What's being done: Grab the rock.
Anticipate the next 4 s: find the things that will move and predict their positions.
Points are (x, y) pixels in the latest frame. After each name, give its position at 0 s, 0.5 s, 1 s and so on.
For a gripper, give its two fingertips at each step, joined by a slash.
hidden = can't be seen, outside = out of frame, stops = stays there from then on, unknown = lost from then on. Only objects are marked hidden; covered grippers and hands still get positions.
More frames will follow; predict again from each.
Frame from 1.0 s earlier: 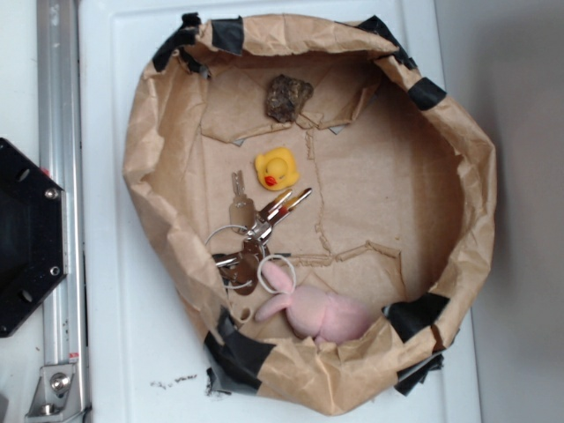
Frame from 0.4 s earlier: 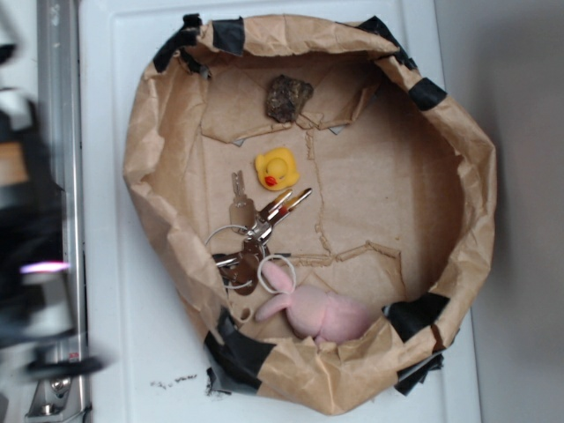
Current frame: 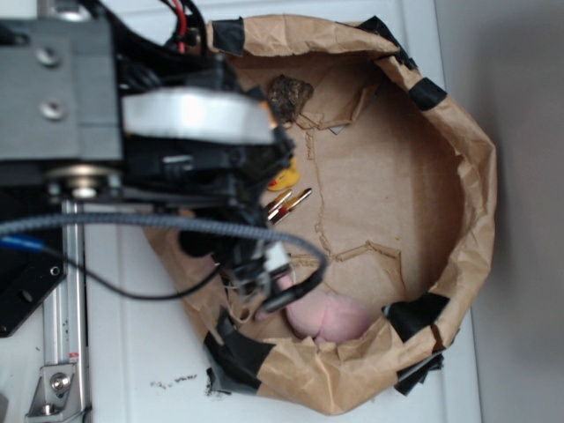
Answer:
robot's right gripper: (217, 136)/(265, 230) (242, 107)/(321, 154) (248, 92)/(324, 125) (247, 92)/(323, 125) (238, 64)/(313, 87) (250, 66)/(322, 90) (277, 78)/(328, 96) (256, 95)/(306, 121) (251, 156)/(297, 212)

